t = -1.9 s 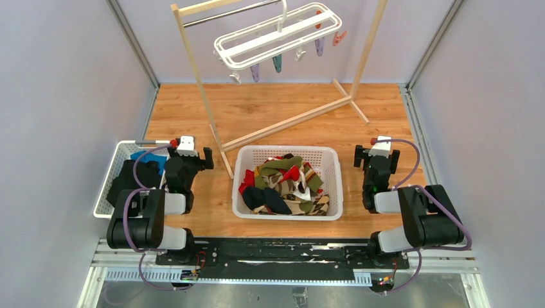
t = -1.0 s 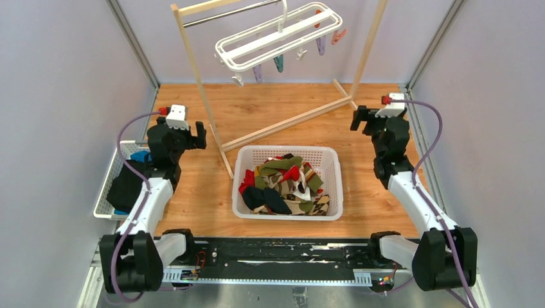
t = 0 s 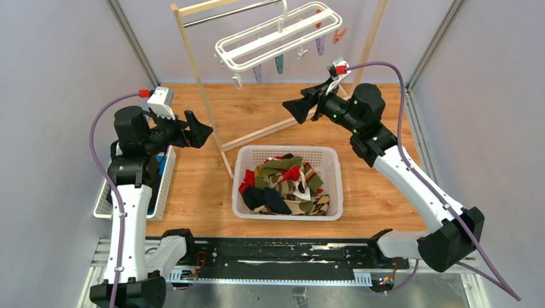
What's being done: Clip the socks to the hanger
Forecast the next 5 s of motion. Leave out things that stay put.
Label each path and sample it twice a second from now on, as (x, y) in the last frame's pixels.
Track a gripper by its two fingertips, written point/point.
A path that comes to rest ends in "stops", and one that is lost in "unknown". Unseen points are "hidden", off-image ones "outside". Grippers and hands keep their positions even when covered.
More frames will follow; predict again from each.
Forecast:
robot's left gripper: (188, 123)/(212, 127) (188, 121)/(210, 124) (185, 119)/(208, 122) (185, 116)/(209, 119) (186, 116)/(210, 119) (186, 117)/(210, 120) (197, 113)/(216, 118) (221, 103)/(234, 110) (245, 81)/(254, 87) (250, 78)/(257, 84) (254, 76)/(260, 81)
robot's right gripper: (283, 103)/(298, 92) (244, 110)/(254, 99) (225, 94)/(238, 85) (231, 77)/(247, 71) (229, 77)/(241, 72) (237, 83)/(242, 81) (256, 74)/(260, 72) (252, 91)/(255, 88) (251, 92)/(252, 89) stops

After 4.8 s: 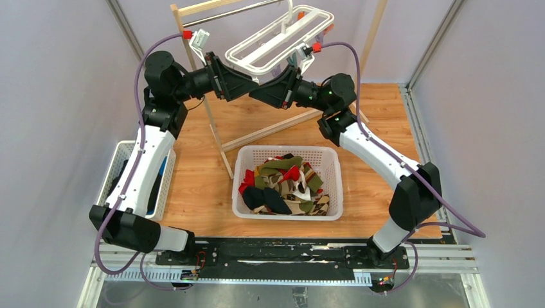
brown striped sock: (285, 185) (285, 185) (285, 185) (285, 185) (285, 185) (285, 185) (285, 180) (284, 174) (280, 167) (265, 172) (274, 177)
robot's right gripper: (250, 92)/(250, 91) (248, 92)/(248, 91) (249, 92)/(248, 91) (269, 97)/(274, 90) (277, 163)/(290, 150) (291, 183)/(304, 174) (299, 184)/(299, 184) (292, 160)/(293, 160) (284, 146)/(284, 146) (269, 145)/(269, 145) (277, 158)/(277, 158)

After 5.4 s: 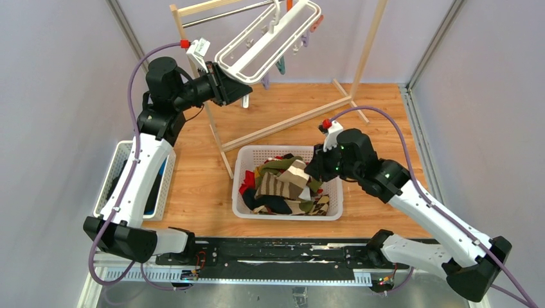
brown striped sock: (283, 181) (284, 191) (288, 196) (288, 197) (286, 197) (287, 197) (288, 197) (287, 191) (282, 178) (275, 160) (268, 143)
robot's right gripper: (305, 169)/(307, 168) (286, 184)/(297, 168) (267, 198)/(272, 182) (269, 195)/(271, 190) (271, 183)/(271, 183) (268, 175)/(272, 169) (262, 202)/(267, 188) (266, 188)/(266, 187) (266, 152)/(266, 152) (260, 125)/(261, 125) (254, 115)/(254, 115)

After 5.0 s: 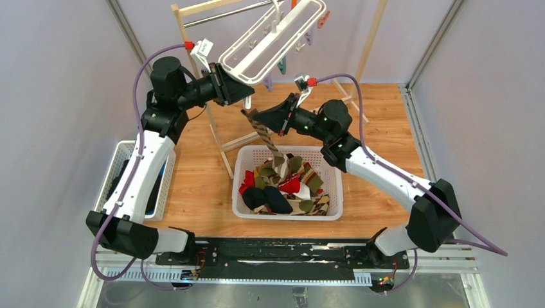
brown striped sock: (268, 143) (267, 141) (266, 137) (271, 131) (272, 130) (270, 126) (270, 123) (269, 124) (265, 126) stops
robot's right gripper: (254, 115)/(254, 115) (256, 112)/(256, 112) (257, 109)/(257, 109) (263, 105)/(263, 105) (264, 105)/(264, 104) (264, 100)/(264, 99) (265, 95)/(265, 95) (264, 98)/(263, 98) (260, 106)/(259, 106) (257, 103)/(257, 102) (255, 101)/(255, 101)

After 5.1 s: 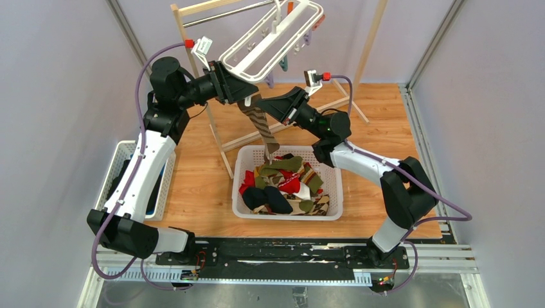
white clip hanger: (272, 41) (272, 40) (273, 39) (274, 38) (274, 37) (275, 37) (267, 41) (261, 45) (266, 44) stops
brown striped sock: (261, 125) (260, 128) (260, 130) (260, 132) (260, 133) (260, 133) (247, 137) (236, 138) (241, 129) (245, 123) (245, 125)
robot's left gripper: (252, 86)/(258, 87) (250, 86)/(259, 88) (249, 88)/(258, 91) (248, 89)/(257, 91) (244, 91)/(254, 95) (243, 93)/(252, 97) (241, 96)/(250, 101) (238, 94)/(249, 96) (233, 83)/(246, 83) (214, 84)/(232, 89) (239, 107)/(251, 111)
robot's right gripper: (255, 101)/(255, 101) (256, 105)/(254, 102) (270, 99)/(277, 95) (270, 88)/(279, 81) (268, 84)/(273, 80) (267, 84)/(269, 82) (254, 92)/(257, 90) (256, 92)/(259, 91) (257, 91)/(260, 90) (253, 92)/(257, 90) (250, 94)/(254, 92)

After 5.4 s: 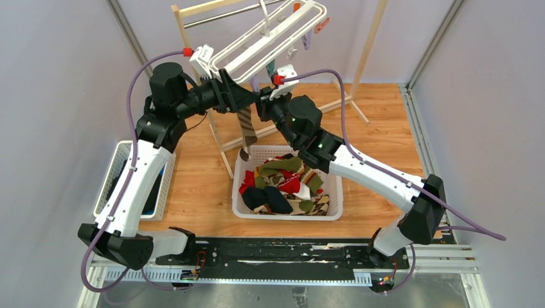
white clip hanger: (267, 41) (279, 40) (280, 41) (277, 42) (275, 42) (274, 42) stops
brown striped sock: (246, 126) (243, 112) (242, 108) (239, 109) (235, 110) (230, 105) (226, 100) (221, 102) (221, 105) stops
robot's left gripper: (247, 94)/(258, 94) (244, 86)/(257, 83) (244, 82)/(256, 78) (243, 82)/(253, 80) (241, 80)/(251, 79) (243, 75)/(252, 72) (243, 71)/(249, 69) (241, 68)/(246, 66) stops
robot's right gripper: (252, 93)/(255, 91) (253, 93)/(256, 91) (251, 91)/(254, 90) (244, 91)/(247, 90) (243, 90)/(246, 89) (243, 88)/(246, 87) (238, 86)/(241, 85) (230, 100)/(240, 94) (261, 127)/(274, 118) (246, 101)/(261, 93) (302, 49)/(320, 45)

